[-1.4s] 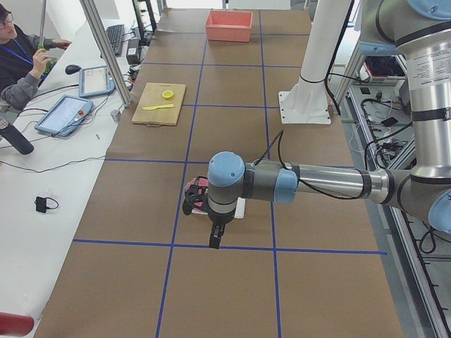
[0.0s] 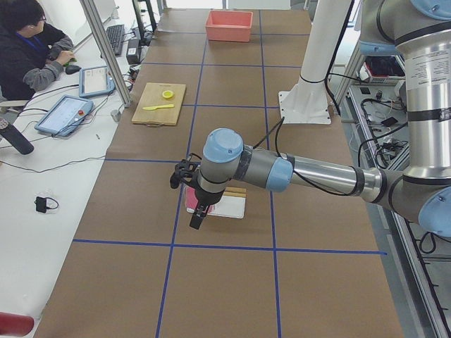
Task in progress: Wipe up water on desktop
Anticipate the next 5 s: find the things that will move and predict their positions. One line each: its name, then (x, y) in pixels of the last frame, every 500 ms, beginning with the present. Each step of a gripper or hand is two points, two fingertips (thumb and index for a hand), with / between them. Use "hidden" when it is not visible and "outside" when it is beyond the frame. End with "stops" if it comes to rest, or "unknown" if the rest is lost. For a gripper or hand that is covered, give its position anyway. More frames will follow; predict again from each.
pink cloth: (200, 196) (200, 196) (200, 196) (200, 196) (200, 196) (200, 196) (200, 196) (200, 196) (200, 196) (197, 193) (190, 189)
hand on the left: (70, 53)/(75, 57) (70, 52)/(75, 57) (70, 52)/(75, 56) (70, 51)/(75, 56) (70, 52)/(75, 57) (68, 53)/(72, 57) (63, 54)/(68, 58) (59, 54)/(64, 58) stops
robot's left gripper: (192, 224)/(204, 202) (181, 219)/(194, 198) (189, 213)/(197, 190) (197, 199)/(201, 178) (193, 193)/(197, 177) (193, 192)/(196, 180) (194, 193)/(196, 183) (194, 193)/(197, 185) (195, 193)/(196, 185) (196, 190)/(196, 189) (192, 184)/(192, 184)

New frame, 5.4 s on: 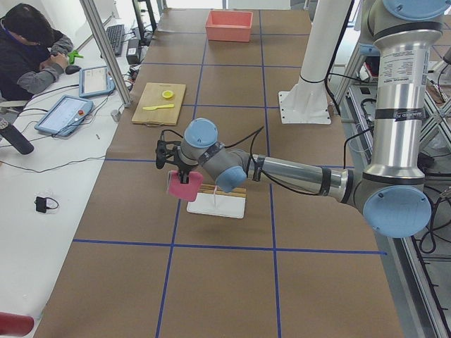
pink cloth: (185, 185) (184, 154) (186, 127) (194, 110) (202, 92) (210, 84) (217, 79) stops
hand on the left: (58, 56)/(62, 56) (58, 54)/(62, 55) (58, 54)/(63, 54) (58, 54)/(62, 55) (58, 54)/(62, 55) (58, 54)/(62, 55) (58, 54)/(62, 55) (56, 52)/(60, 53) (54, 50)/(58, 50) (52, 48)/(56, 47) (44, 42)/(49, 37)
robot's left gripper: (180, 173)/(180, 173) (175, 141)/(175, 141) (183, 116)/(183, 116) (190, 97)/(190, 97) (200, 82)/(200, 82) (211, 72)/(211, 72) (216, 68)/(216, 68) (219, 66)/(219, 65) (219, 64)/(219, 64) (216, 65)/(216, 65) (216, 65)/(216, 65)
robot's right gripper: (225, 0)/outside (224, 1)/outside (220, 10)/(217, 5) (215, 29)/(211, 24) (220, 53)/(213, 46) (225, 67)/(218, 58) (227, 72)/(220, 63) (229, 73)/(221, 65) stops

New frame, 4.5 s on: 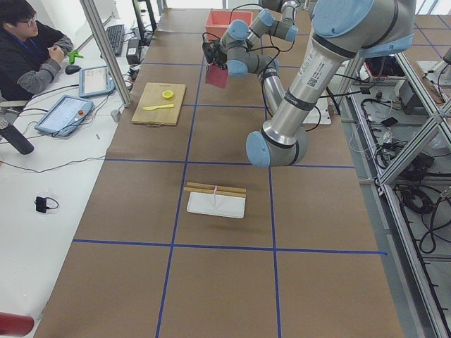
pink cloth: (216, 75) (217, 75) (219, 75) (220, 75) (224, 78) (229, 81) (228, 79) (222, 74) (216, 68) (215, 65) (218, 64)
hand on the left: (52, 48)/(56, 46) (44, 42)/(48, 37) (35, 36)/(40, 27) (26, 30)/(32, 17) (23, 31)/(27, 17) (19, 32)/(23, 17) (21, 32)/(24, 17) (25, 31)/(29, 16) (29, 29)/(34, 15) (30, 29)/(34, 15) (27, 30)/(30, 16)
robot's left gripper: (216, 65)/(216, 65) (216, 65)/(216, 65) (218, 65)/(218, 65) (219, 66)/(219, 65) (220, 66)/(220, 65) (218, 72)/(216, 66) (208, 91)/(206, 74) (189, 109)/(193, 96) (168, 139)/(180, 127) (167, 207)/(182, 187) (202, 261)/(211, 234)
robot's right gripper: (230, 74)/(222, 66) (230, 75)/(223, 67) (230, 75)/(223, 67) (228, 74)/(223, 68) (225, 71)/(225, 70) (224, 68)/(223, 68) (220, 64)/(220, 64) (214, 59)/(214, 59) (209, 55)/(209, 54) (208, 51)/(208, 51) (212, 48)/(212, 48)

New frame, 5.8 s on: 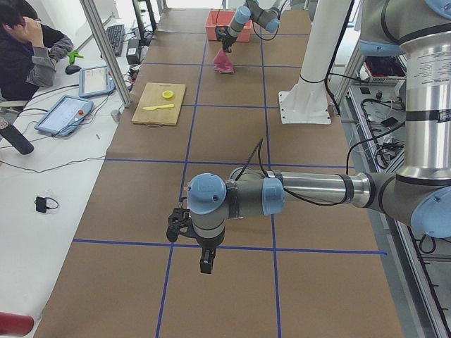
pink cloth: (223, 63) (226, 73) (228, 83) (230, 93) (233, 81) (237, 67) (236, 69) (233, 81) (229, 94) (230, 93) (234, 79)
hand on the left: (23, 30)/(24, 18) (27, 30)/(30, 18) (31, 30)/(36, 18) (35, 30)/(42, 18) (32, 30)/(38, 21) (28, 30)/(33, 24) (26, 29)/(30, 24) (25, 29)/(29, 24) stops
hand on the right: (14, 29)/(4, 25) outside outside outside outside (52, 60)/(55, 65) stops
robot's right gripper: (223, 53)/(223, 53) (225, 80)/(225, 80) (227, 95)/(227, 95) (232, 88)/(232, 88) (240, 62)/(240, 62) (242, 48)/(242, 47) (239, 55)/(239, 54) (235, 79)/(235, 78) (228, 96)/(228, 95) (230, 93)/(230, 93) (238, 71)/(238, 71)

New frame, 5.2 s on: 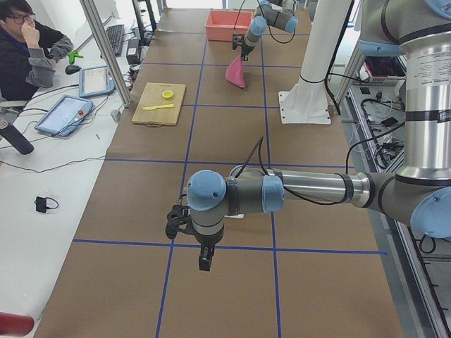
pink cloth: (235, 73) (228, 60) (221, 47) (219, 16) (232, 9) (246, 5) (245, 11) (242, 18) (239, 25) stops
robot's right gripper: (242, 61)/(242, 60) (237, 47)/(237, 47) (222, 27)/(222, 27) (222, 1)/(222, 1) outside outside outside outside outside (230, 5)/outside (230, 9)/(229, 3)

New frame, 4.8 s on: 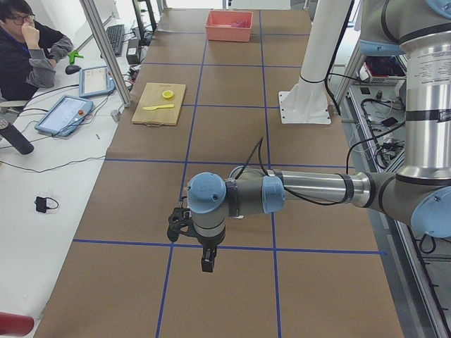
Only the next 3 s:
hand on the left: (23, 29)/(27, 23) (22, 29)/(27, 23) (22, 29)/(26, 23) (22, 29)/(26, 23) (28, 29)/(32, 26) (49, 33)/(55, 36) (74, 55)/(85, 56)

